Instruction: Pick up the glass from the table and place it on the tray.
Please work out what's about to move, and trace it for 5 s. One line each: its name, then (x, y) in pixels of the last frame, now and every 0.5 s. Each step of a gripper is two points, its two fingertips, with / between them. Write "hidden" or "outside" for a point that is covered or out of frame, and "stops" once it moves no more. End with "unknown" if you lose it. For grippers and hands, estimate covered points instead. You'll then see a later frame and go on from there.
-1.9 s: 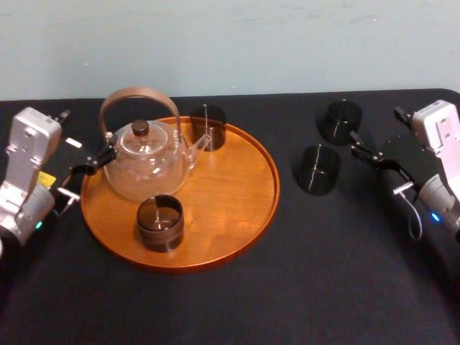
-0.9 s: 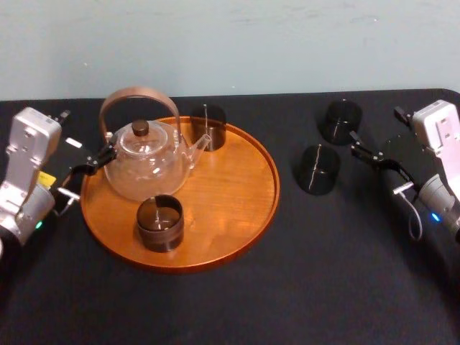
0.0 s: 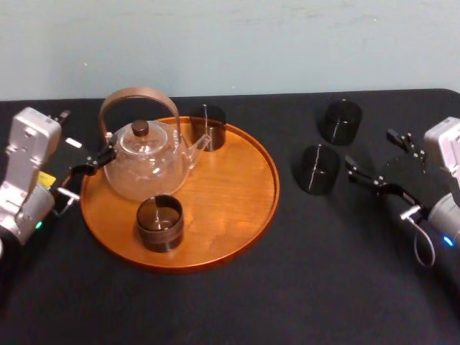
smoked glass cup: (318, 170) (318, 170) (318, 170) (318, 170) (317, 168) (314, 168) (312, 168) (310, 167) (310, 167) (302, 163) (278, 162)
robot's right gripper: (350, 162)/(388, 138) (334, 185)/(370, 160) (322, 189)/(356, 166) (314, 189)/(346, 167) (308, 182)/(340, 161) (300, 180)/(331, 159) (293, 179)/(323, 158) (294, 178)/(323, 158) (295, 178)/(322, 159) (287, 175)/(315, 153) (262, 175)/(289, 150)

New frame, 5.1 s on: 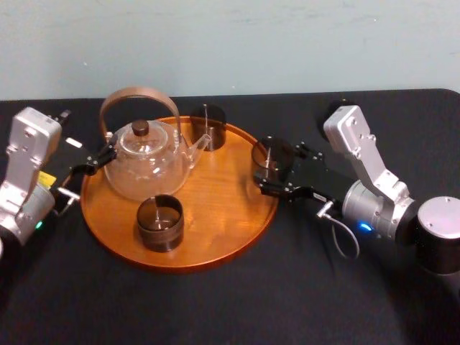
smoked glass cup: (272, 162) (250, 169) (236, 179) (224, 189) (215, 198) (210, 207) (207, 211) stops
robot's right gripper: (256, 176)/(283, 151) (233, 184)/(259, 156) (221, 194)/(247, 165) (208, 205)/(233, 175) (199, 214)/(223, 184) (195, 223)/(218, 192) (194, 227)/(217, 196) (194, 229)/(219, 195) (207, 235)/(232, 201) (217, 233)/(242, 199) (262, 209)/(291, 180)

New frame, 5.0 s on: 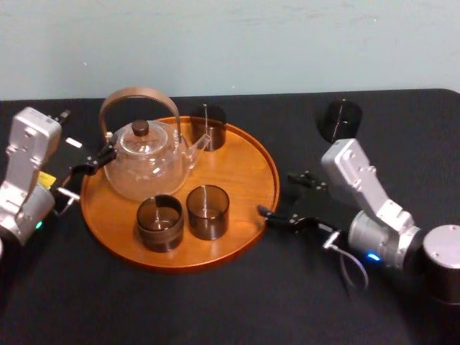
smoked glass cup: (341, 122) (341, 122) (341, 122) (341, 122) (341, 122) (339, 122) (338, 121) (338, 121) (337, 121) (336, 120) (332, 118)
robot's right gripper: (262, 209)/(291, 180) (310, 177)/(343, 156) (332, 162)/(366, 145) (348, 148)/(383, 134) (345, 135)/(380, 122) (336, 132)/(370, 118) (326, 127)/(359, 114) (326, 127)/(359, 114) (326, 127)/(359, 114) (329, 126)/(356, 115) (330, 125)/(354, 116)

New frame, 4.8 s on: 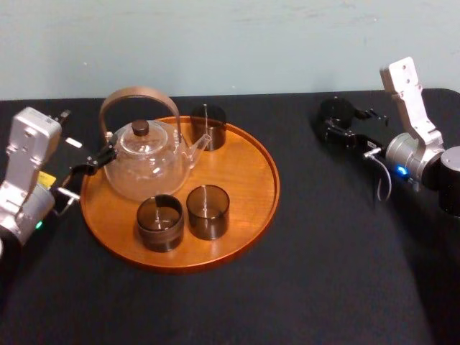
smoked glass cup: (334, 119) (329, 117) (328, 116) (328, 116) (327, 116) (324, 115) (321, 115) (321, 115) (321, 116) (309, 122) (285, 135)
robot's right gripper: (330, 126)/(355, 115) (333, 125)/(350, 119) (329, 127)/(352, 118) (326, 128)/(359, 115) (321, 122)/(353, 110) (308, 118)/(339, 105) (305, 116)/(336, 104) (307, 116)/(335, 105) (308, 119)/(336, 107) (296, 122)/(325, 105) (265, 145)/(292, 122)

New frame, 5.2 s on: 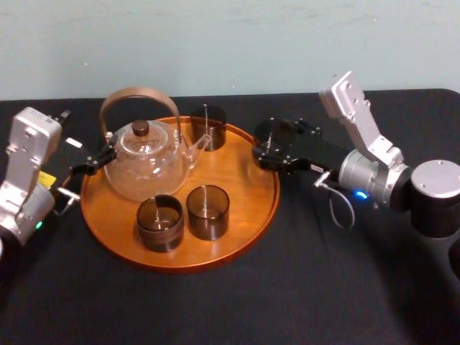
smoked glass cup: (272, 143) (252, 147) (241, 150) (237, 156) (234, 162) (231, 166) stops
robot's right gripper: (256, 152)/(282, 128) (234, 156)/(260, 132) (224, 159)/(249, 135) (219, 165)/(244, 140) (217, 168)/(241, 143) (217, 170)/(244, 142) (224, 171)/(251, 144) (246, 170)/(275, 144) (292, 157)/(324, 134) (334, 144)/(370, 127) (331, 146)/(367, 128)

